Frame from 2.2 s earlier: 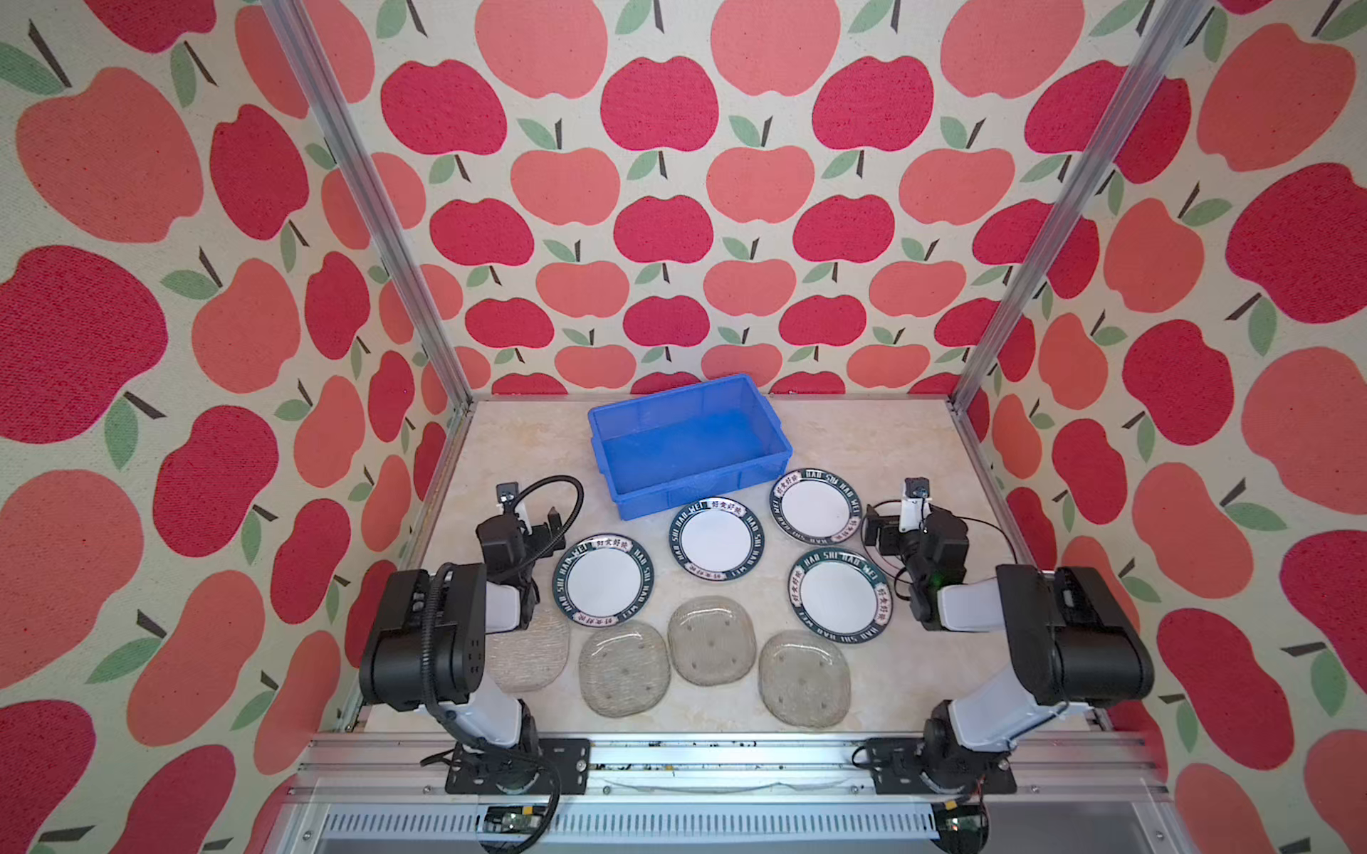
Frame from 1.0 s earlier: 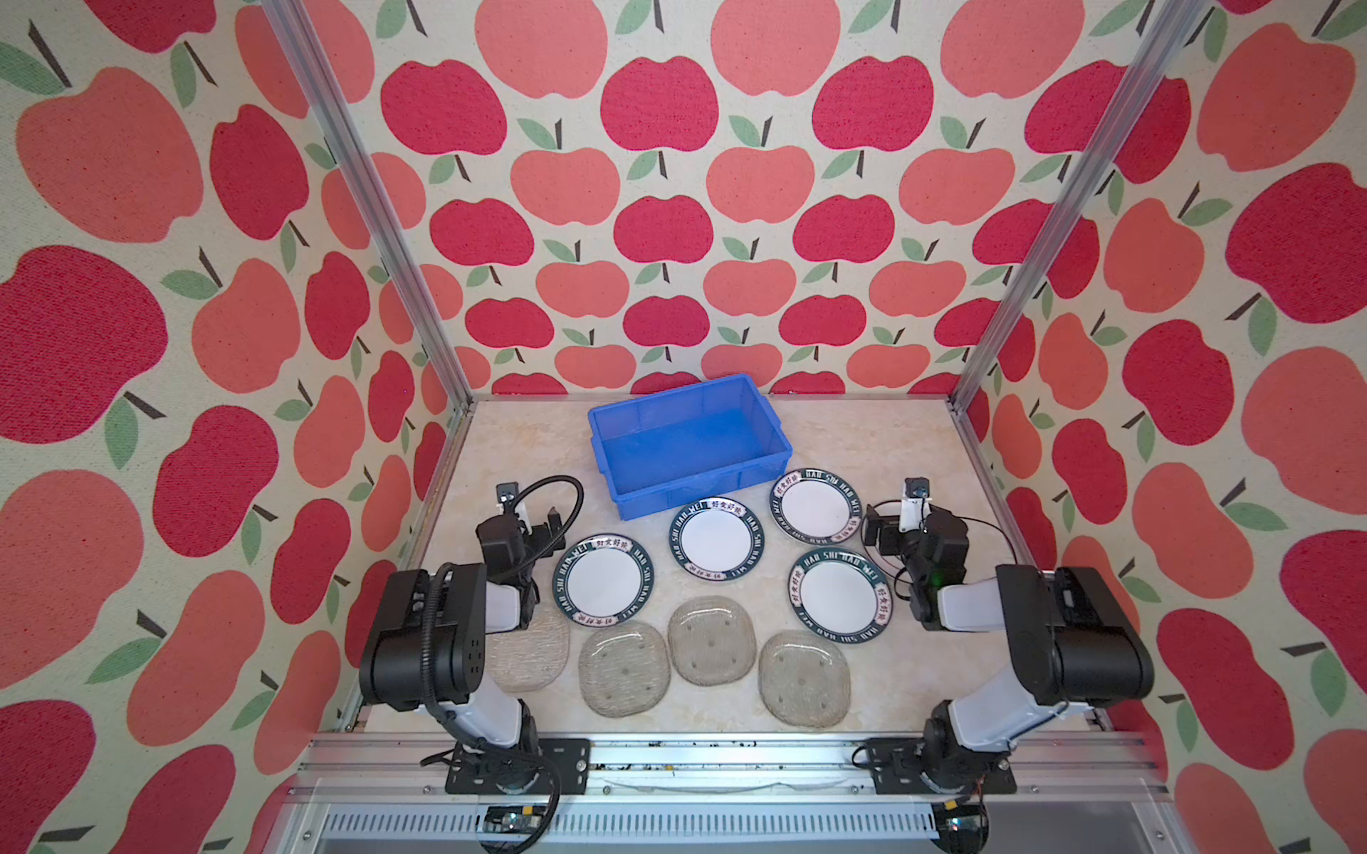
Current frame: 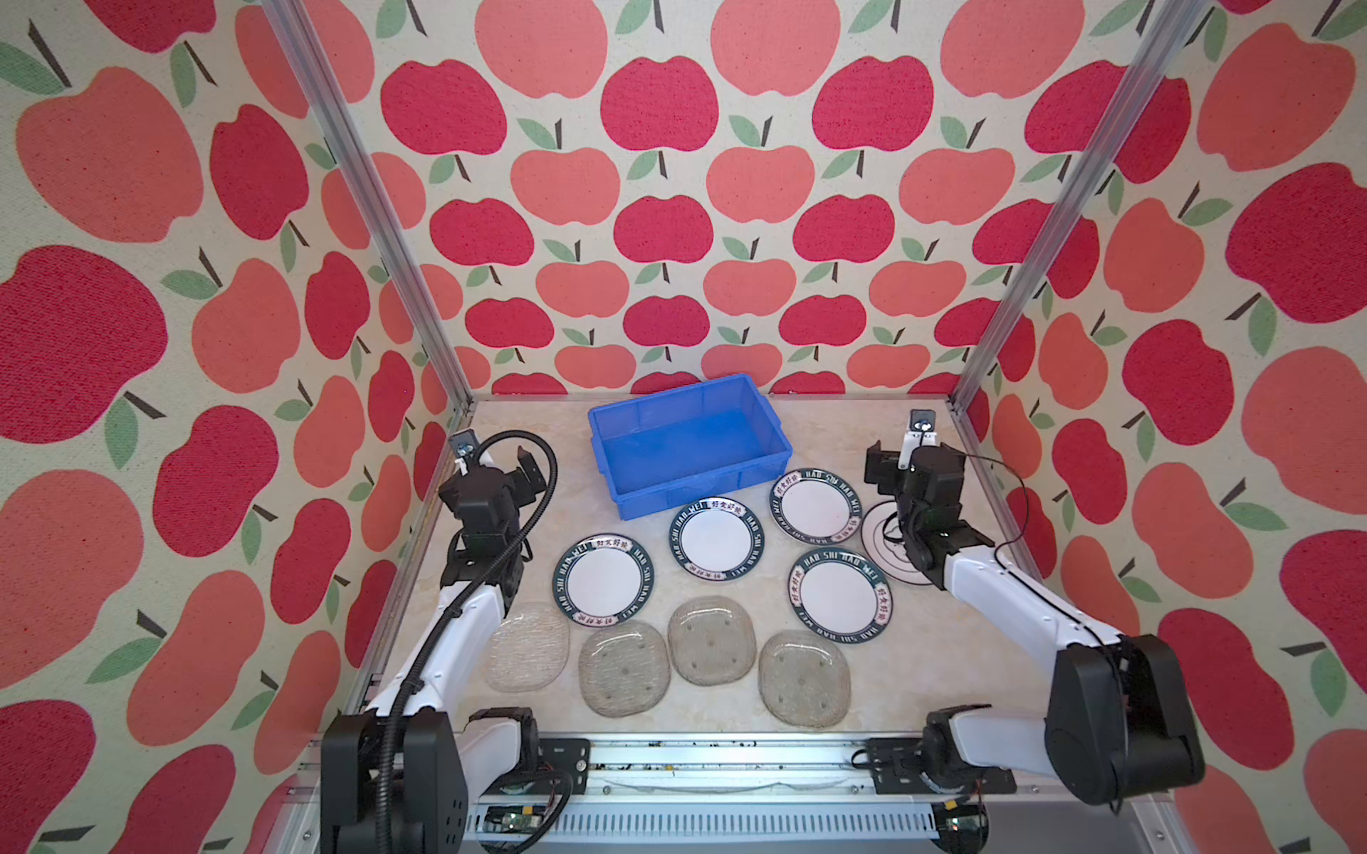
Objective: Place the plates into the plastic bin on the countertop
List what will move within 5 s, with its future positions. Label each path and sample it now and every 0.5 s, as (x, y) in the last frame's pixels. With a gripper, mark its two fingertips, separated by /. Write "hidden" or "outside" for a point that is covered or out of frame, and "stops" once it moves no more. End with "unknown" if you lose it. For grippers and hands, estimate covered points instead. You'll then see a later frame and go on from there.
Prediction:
robot's left gripper: (466, 472)/(521, 451) (490, 518)/(540, 489) (510, 580)/(549, 549) (515, 583)/(550, 551) (484, 576)/(507, 536) (478, 571)/(498, 528) (480, 572)/(503, 531) (496, 584)/(516, 543) stops
robot's right gripper: (880, 445)/(938, 447) (733, 447)/(772, 442) (639, 550)/(664, 540) (652, 547)/(673, 537) (590, 574)/(607, 568) (575, 614)/(592, 609) (565, 638)/(582, 633) (557, 644)/(573, 639) stops

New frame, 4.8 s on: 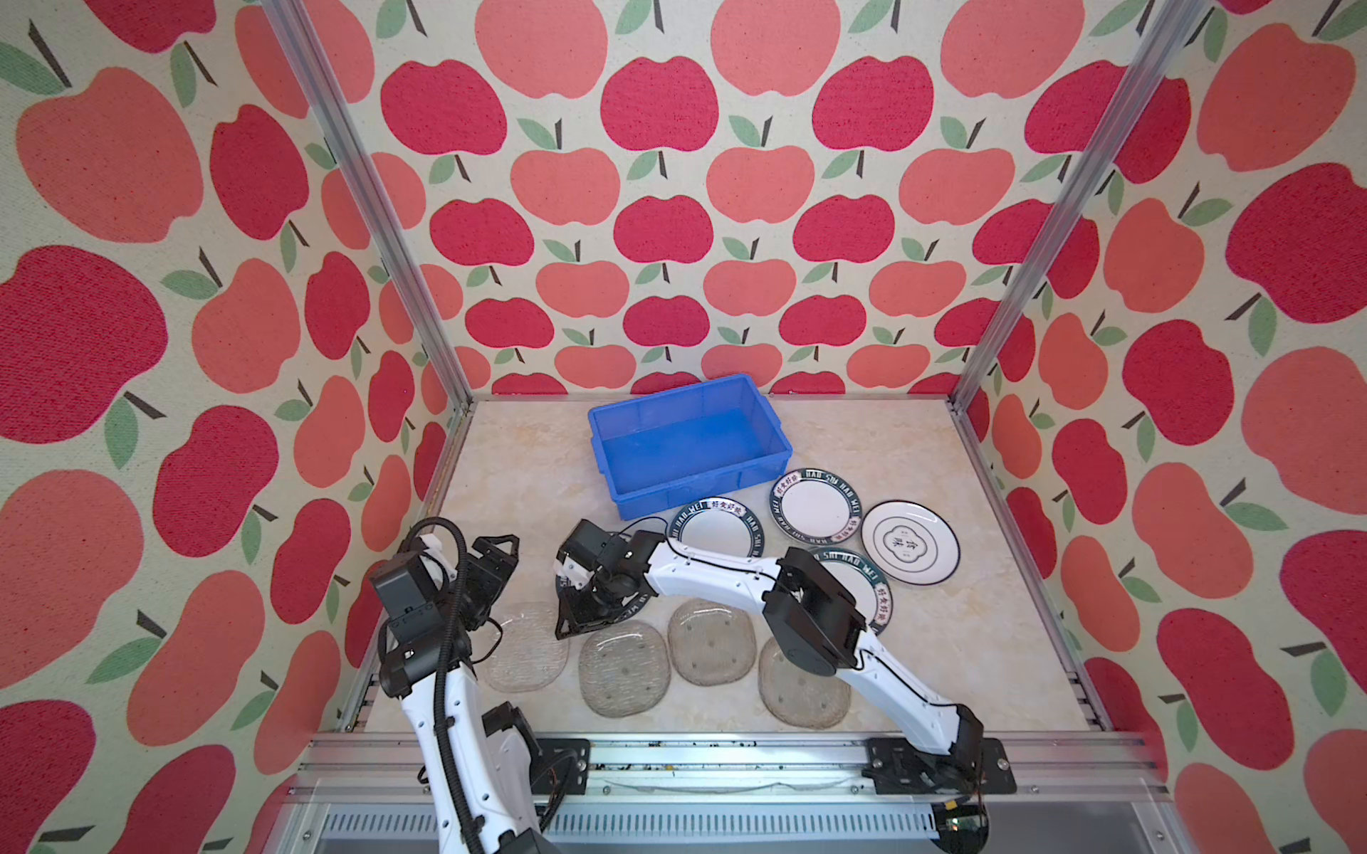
clear plastic plate: (525, 647) (522, 651) (519, 655) (538, 579) (636, 459) (650, 465) (664, 456) (692, 424) (729, 429) (730, 438) (728, 442)
robot's left gripper: (494, 578)/(514, 539) (493, 577)/(514, 538) (488, 571)/(510, 531) (464, 507)/(491, 467) (544, 481)/(574, 458) (603, 463)/(623, 453) (633, 445)/(634, 445) (661, 407)/(662, 406) (704, 424)/(705, 423) (698, 432)/(699, 431) (690, 441)/(703, 434)
robot's right gripper: (558, 635)/(571, 632) (557, 636)/(565, 635) (559, 638)/(561, 638) (578, 561)/(579, 561) (671, 451)/(672, 451) (689, 453)/(690, 453) (701, 452)/(702, 452) (768, 428)/(800, 435) (785, 446)/(817, 454) (789, 453)/(821, 460) (787, 457)/(818, 465)

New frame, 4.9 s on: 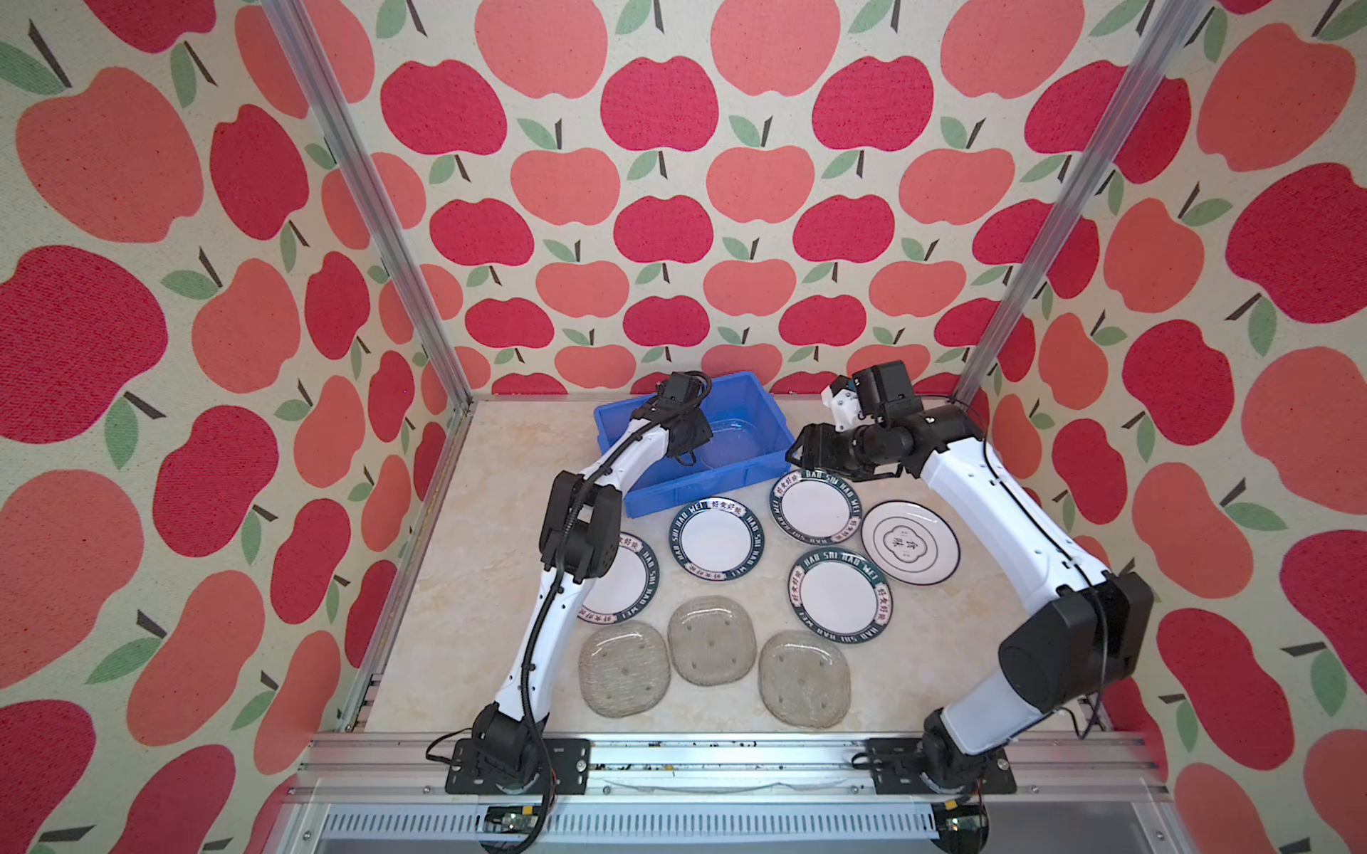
green-rimmed white plate: (715, 538) (715, 538) (715, 538) (715, 538) (715, 538) (715, 538) (714, 538) (720, 540) (730, 473) (711, 428) (681, 424)
robot's left gripper: (692, 439)/(703, 434) (683, 435)/(709, 423) (646, 419)/(692, 406) (596, 507)/(641, 490) (598, 498)/(641, 480) (593, 498)/(635, 479) (592, 499)/(633, 479) (591, 501)/(631, 481) (587, 498)/(626, 476) (599, 489)/(631, 471) (609, 495)/(633, 483)
robot's right gripper: (788, 456)/(819, 464) (784, 453)/(813, 459) (777, 511)/(799, 515) (761, 533)/(779, 537) (755, 545)/(772, 550) (749, 545)/(762, 551) (751, 545)/(758, 549) (755, 543)/(756, 544) (778, 497)/(779, 498) (750, 418)/(752, 419) (716, 417)/(718, 417)

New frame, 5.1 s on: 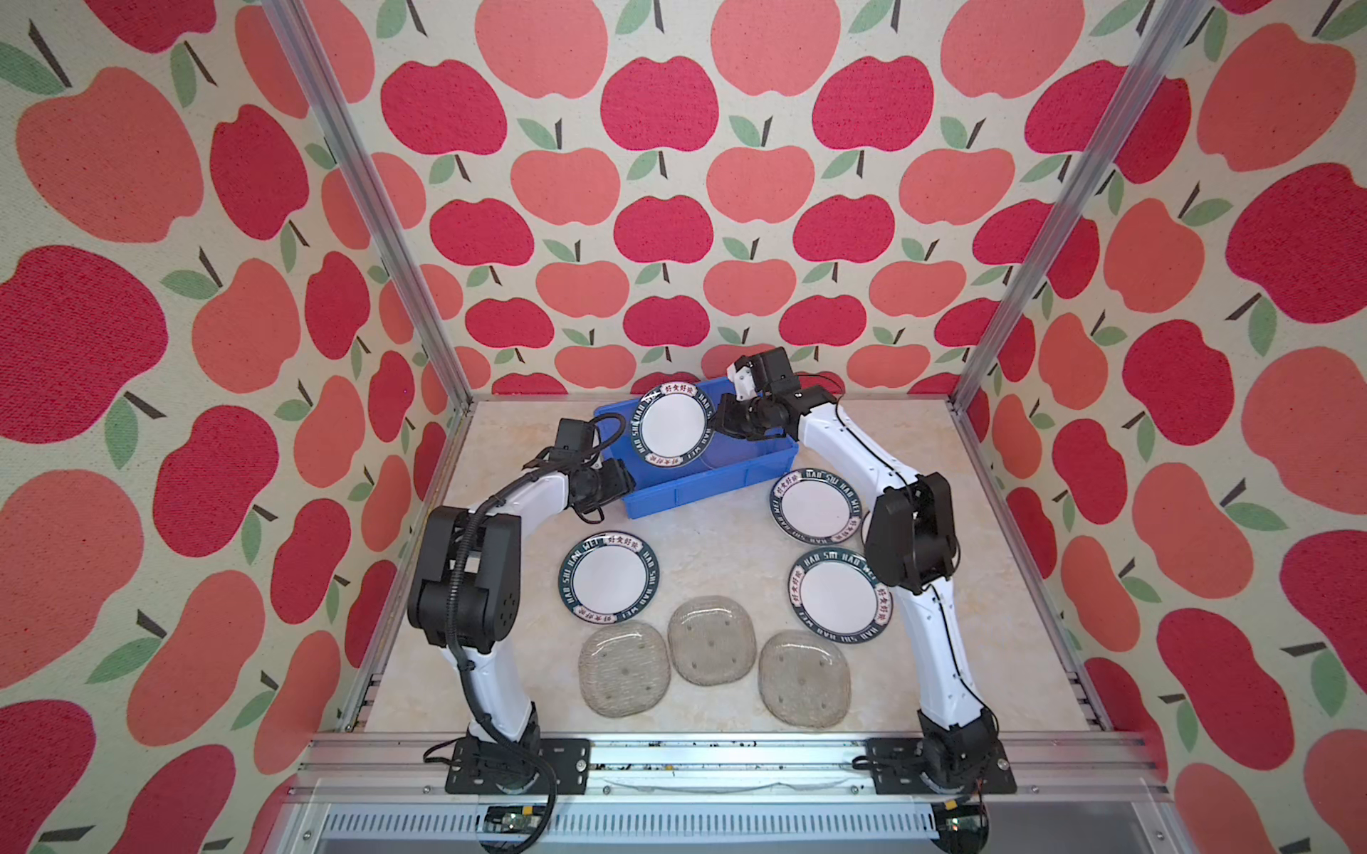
green-rimmed white plate: (673, 425) (654, 444) (654, 453) stops
smoky translucent plate: (711, 640) (711, 640) (711, 640) (711, 640) (711, 640) (711, 640) (711, 640) (711, 640) (711, 640) (709, 638) (712, 611)
robot's left gripper: (608, 495)/(634, 483) (605, 496)/(637, 482) (605, 491)/(637, 477) (605, 490)/(637, 475) (601, 479)/(637, 464) (575, 502)/(624, 486) (589, 619)/(641, 607) (604, 626)/(655, 614) (605, 618)/(655, 605) (605, 613)/(655, 600) (622, 601)/(662, 590)
robot's right gripper: (708, 423)/(709, 424) (684, 441)/(686, 441) (672, 450)/(686, 454) (680, 456)/(698, 461) (699, 440)/(717, 446) (727, 441)/(745, 441) (761, 582)/(775, 581) (750, 615)/(764, 612) (741, 625)/(754, 623) (742, 622)/(743, 622) (746, 589)/(747, 589)

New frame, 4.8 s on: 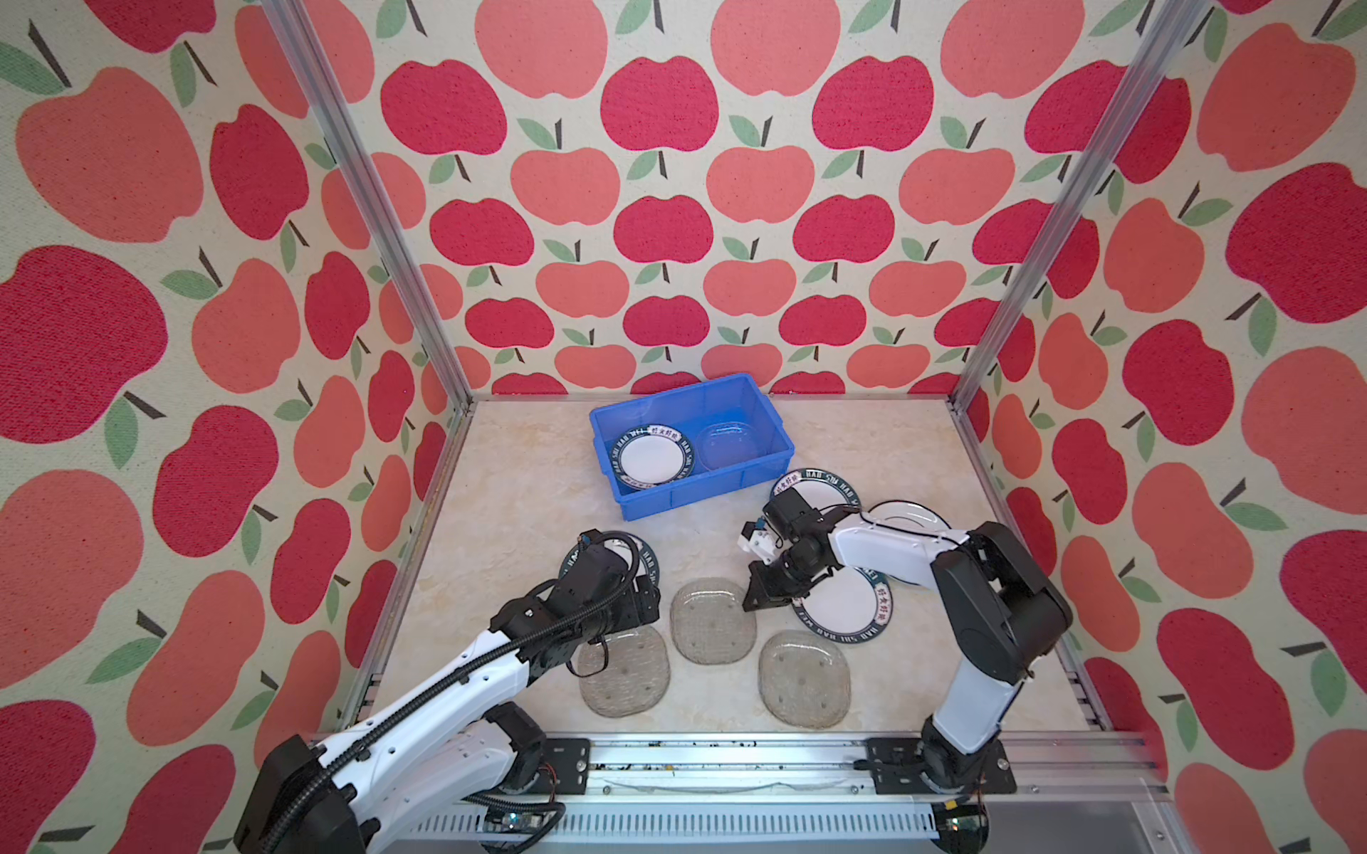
smoky translucent plate: (713, 621) (709, 595) (709, 580) (699, 514) (707, 471) (721, 438) (729, 436) (726, 443) stops
robot's left gripper: (610, 607)/(658, 594) (640, 588)/(670, 581) (667, 576)/(668, 575) (663, 526)/(665, 526) (663, 433)/(664, 433) (691, 432)/(692, 432) (702, 438)/(703, 437) (695, 447)/(719, 432) (693, 435)/(724, 418) (689, 428)/(732, 411) (643, 514)/(693, 500)
robot's right gripper: (745, 608)/(746, 608) (743, 576)/(744, 576) (742, 567)/(743, 567) (755, 523)/(771, 523) (801, 480)/(816, 486) (812, 476)/(826, 483) (811, 479)/(825, 487) (811, 479)/(825, 487) (810, 480)/(824, 488) (802, 484)/(815, 490) (735, 571)/(747, 570)

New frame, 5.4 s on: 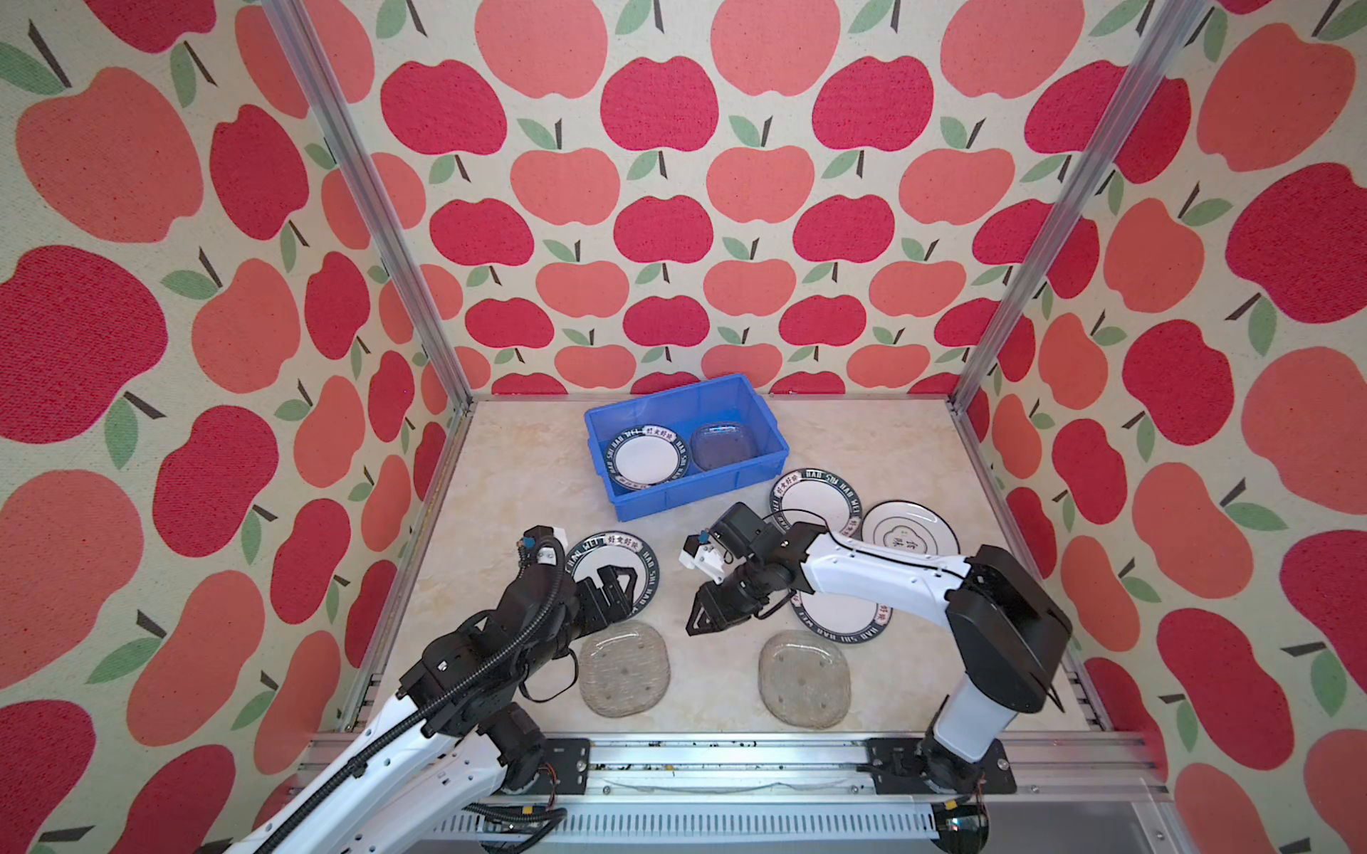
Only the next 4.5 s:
smoky translucent plate: (624, 668) (624, 668) (624, 668) (635, 660) (654, 647) (682, 602) (689, 584) (688, 539) (691, 469) (714, 419)
robot's left gripper: (587, 593)/(634, 573) (579, 620)/(625, 598) (577, 623)/(623, 601) (574, 625)/(622, 603) (579, 615)/(629, 596) (612, 590)/(640, 581) (633, 583)/(648, 579) (647, 565)/(648, 564) (649, 461)/(650, 461) (683, 418)/(684, 417)
robot's right gripper: (689, 631)/(700, 627) (666, 653)/(680, 648) (656, 661)/(666, 658) (660, 661)/(662, 661) (689, 632)/(690, 632) (720, 599)/(722, 598) (724, 578)/(725, 578) (726, 570)/(733, 570) (775, 495)/(793, 500) (788, 488)/(805, 495)

